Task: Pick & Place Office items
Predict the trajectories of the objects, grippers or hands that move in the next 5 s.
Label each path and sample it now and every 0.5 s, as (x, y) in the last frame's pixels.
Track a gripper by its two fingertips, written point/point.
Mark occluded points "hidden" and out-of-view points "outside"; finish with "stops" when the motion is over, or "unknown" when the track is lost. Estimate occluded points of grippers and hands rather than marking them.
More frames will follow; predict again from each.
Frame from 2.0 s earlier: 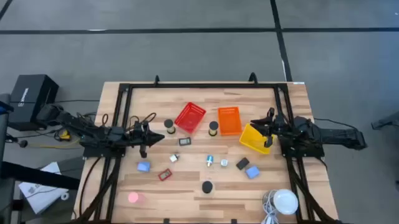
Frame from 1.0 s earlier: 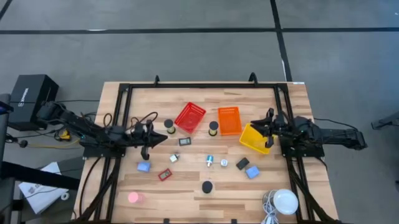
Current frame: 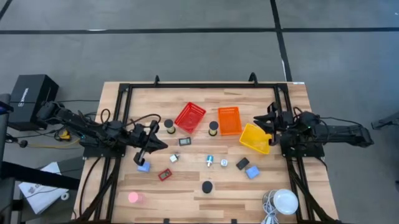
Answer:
robot's left gripper: (168, 146)/(168, 147) (170, 146)/(170, 146) (180, 147)/(180, 147) (189, 149)/(189, 149) (189, 137)/(189, 138) (181, 119)/(183, 125) (172, 121)/(175, 128) (168, 118)/(172, 126) (166, 118)/(171, 125) (168, 118)/(174, 126) (166, 121)/(171, 128)
robot's right gripper: (253, 121)/(253, 118) (240, 123)/(240, 120) (230, 125)/(230, 123) (226, 129)/(226, 126) (226, 129)/(226, 127) (226, 130)/(226, 127) (226, 131)/(226, 127) (221, 135)/(221, 125) (217, 136)/(217, 126) stops

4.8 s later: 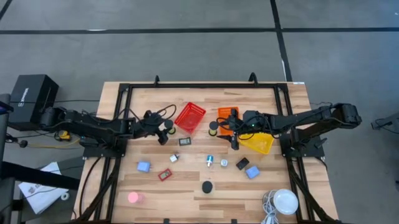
spice jar with black lid: (170, 126) (170, 126) (170, 127) (171, 127) (173, 125) (176, 123) (180, 115) (185, 111) (189, 110) stops
robot's left gripper: (166, 121)/(171, 128) (167, 120)/(173, 128) (170, 121)/(174, 127) (170, 120)/(175, 127) (171, 120)/(175, 126) (174, 114)/(178, 121) (178, 105)/(183, 111) (188, 101)/(193, 107) (190, 101)/(196, 107) (190, 99)/(196, 105) (186, 100)/(191, 107)

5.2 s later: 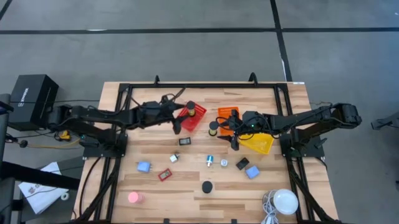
spice jar with black lid: (213, 129) (211, 127) (210, 126) (208, 125) (206, 125) (205, 124) (203, 122) (199, 114) stops
robot's left gripper: (187, 107)/(191, 115) (187, 115)/(190, 123) stops
robot's right gripper: (217, 137)/(217, 126) (211, 132)/(213, 122) (208, 128)/(210, 118) (205, 129)/(207, 119) (204, 129)/(206, 120) (204, 128)/(205, 121) (197, 121)/(198, 114) (195, 114)/(197, 107) (193, 111)/(196, 103) (193, 112)/(196, 105) (193, 115)/(196, 107)

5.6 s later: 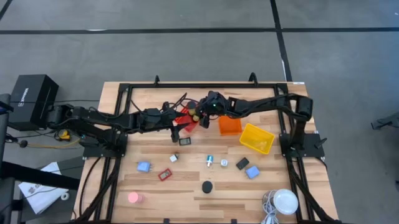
robot's left gripper: (187, 115)/(190, 123) (187, 115)/(190, 123) (187, 115)/(190, 123) (188, 119)/(191, 127) (191, 128)/(192, 137) (191, 140)/(191, 149) stops
robot's right gripper: (194, 114)/(198, 105) (202, 113)/(205, 103) (213, 125)/(215, 115) (224, 139)/(225, 128) (236, 158)/(235, 147) (238, 171)/(234, 159) (238, 171)/(233, 159) (228, 165)/(225, 154) (225, 169)/(223, 158) (222, 170)/(221, 160) (220, 167)/(220, 163)

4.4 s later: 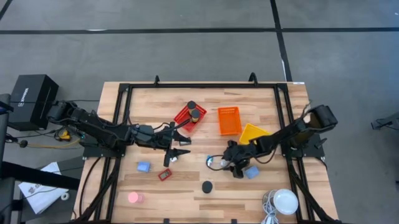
small white adapter: (224, 162) (224, 163) hidden hidden (233, 116) (229, 117) (229, 119) hidden hidden (233, 119) (233, 119)
robot's right gripper: (223, 170)/(222, 160) (220, 169)/(219, 163) (222, 163)/(222, 158) (227, 145)/(227, 139) (230, 119)/(231, 114) (226, 120)/(227, 114) (226, 119)/(227, 115) (234, 127)/(234, 118) (242, 147)/(242, 137) (243, 168)/(241, 158) (243, 169)/(240, 160)

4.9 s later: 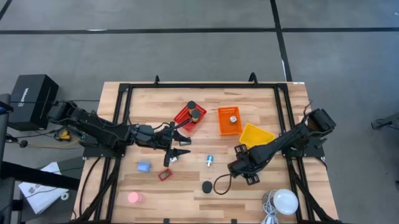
robot's right gripper: (244, 171)/(240, 162) (242, 167)/(239, 158) (241, 166)/(240, 159) (242, 163)/(242, 161) (248, 156)/(247, 153) (251, 139)/(251, 136) (248, 137)/(249, 134) (249, 138)/(249, 135) (249, 139)/(249, 135) (249, 139)/(249, 131) (244, 139)/(245, 130)

